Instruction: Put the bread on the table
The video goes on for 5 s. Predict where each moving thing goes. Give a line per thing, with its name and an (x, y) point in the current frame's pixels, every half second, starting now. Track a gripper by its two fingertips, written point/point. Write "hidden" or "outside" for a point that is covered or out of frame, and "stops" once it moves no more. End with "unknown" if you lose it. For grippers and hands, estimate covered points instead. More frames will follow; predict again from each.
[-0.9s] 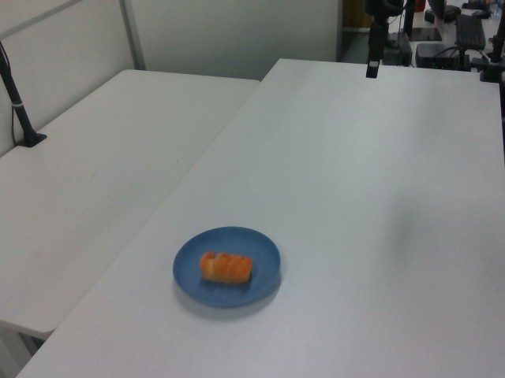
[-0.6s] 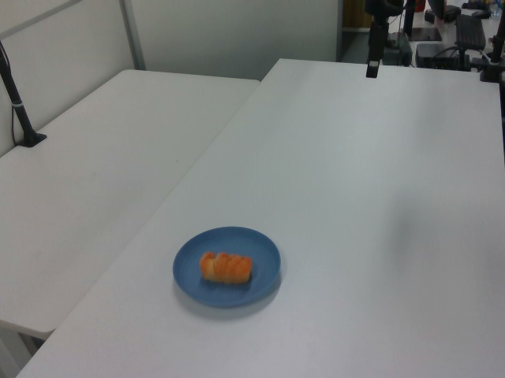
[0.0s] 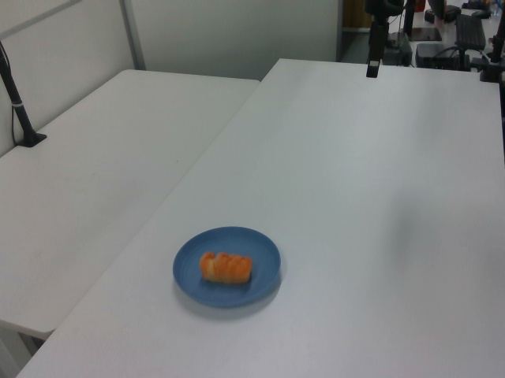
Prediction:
golden bread roll: (226, 268) (226, 268) (226, 268) (226, 268) (226, 268) (226, 268) (226, 268) (226, 267) (227, 267) (226, 262) (223, 240)
gripper: (373, 64)/(371, 77) (388, 79)/(389, 94) (373, 125)/(372, 143) (325, 170)/(317, 189) (290, 194)/(278, 215) (253, 215)/(236, 238) (242, 229)/(226, 255) (237, 242)/(225, 267) (231, 261)/(230, 264) (231, 261)/(230, 263) (226, 234)/(225, 236)

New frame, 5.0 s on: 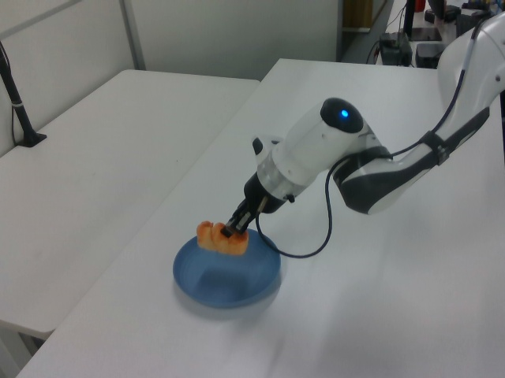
golden bread roll: (223, 239) (231, 210) (256, 188) (333, 208) (386, 256) (377, 291) (371, 303) (367, 306) stops
gripper: (226, 233)/(225, 234) (235, 205)/(233, 206) (258, 179)/(256, 181) (328, 190)/(327, 191) (386, 244)/(386, 246) (377, 283)/(377, 285) (372, 297)/(372, 299) (375, 288)/(373, 304) (397, 255)/(392, 292) (430, 157)/(427, 188) (423, 66)/(405, 83)

